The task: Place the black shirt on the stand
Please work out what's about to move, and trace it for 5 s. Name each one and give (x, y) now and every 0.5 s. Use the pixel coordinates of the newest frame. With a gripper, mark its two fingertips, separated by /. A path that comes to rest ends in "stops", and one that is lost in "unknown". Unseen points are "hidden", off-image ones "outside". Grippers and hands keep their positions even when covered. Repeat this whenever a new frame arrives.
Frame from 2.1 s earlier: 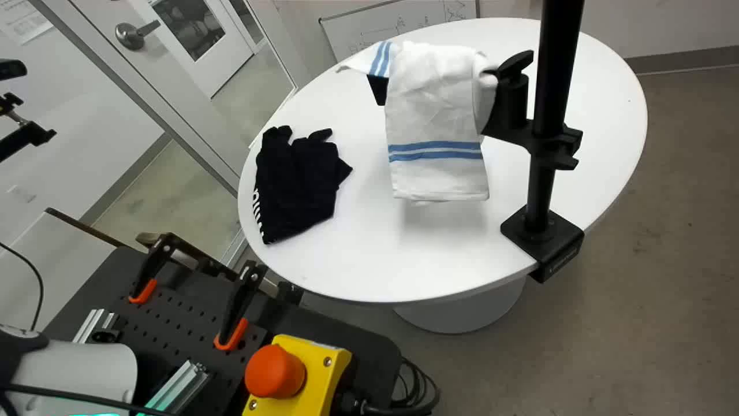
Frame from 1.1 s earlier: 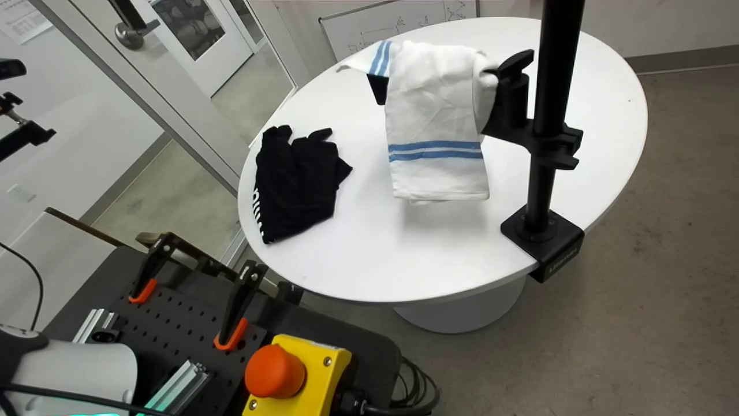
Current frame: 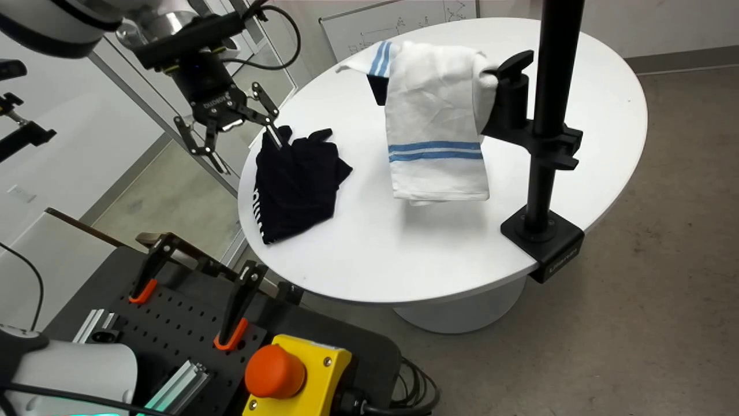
black shirt: (297, 185) (297, 185) (297, 185) (297, 185) (298, 184) (307, 177) (310, 176) (302, 161) (292, 144) (266, 120) (263, 116)
gripper: (279, 147)/(233, 172) (288, 168)/(247, 194) (286, 174)/(251, 199) (302, 167)/(275, 193) (311, 172)/(286, 197) (311, 180)/(299, 192) (307, 182)/(306, 183) (295, 149)/(294, 149) (253, 107)/(252, 107) (200, 34)/(198, 35) outside

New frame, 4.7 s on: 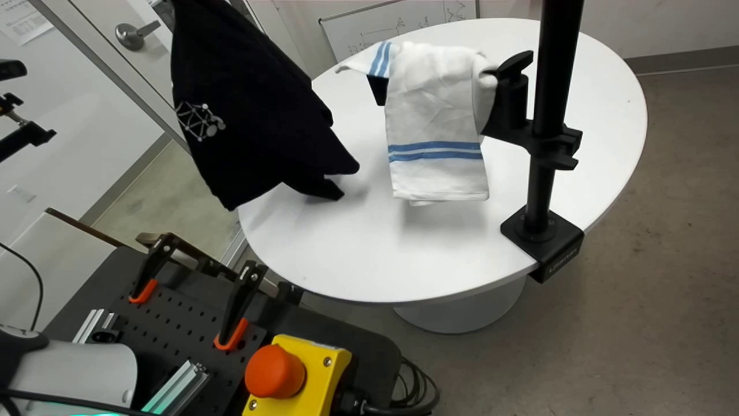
black shirt: (252, 110) (267, 118) (252, 102) (263, 103) (273, 105) (297, 117) (352, 104) (392, 108) (400, 99) (404, 92) (403, 92)
gripper: (184, 2)/(182, 3) outside outside outside outside outside outside outside outside outside outside

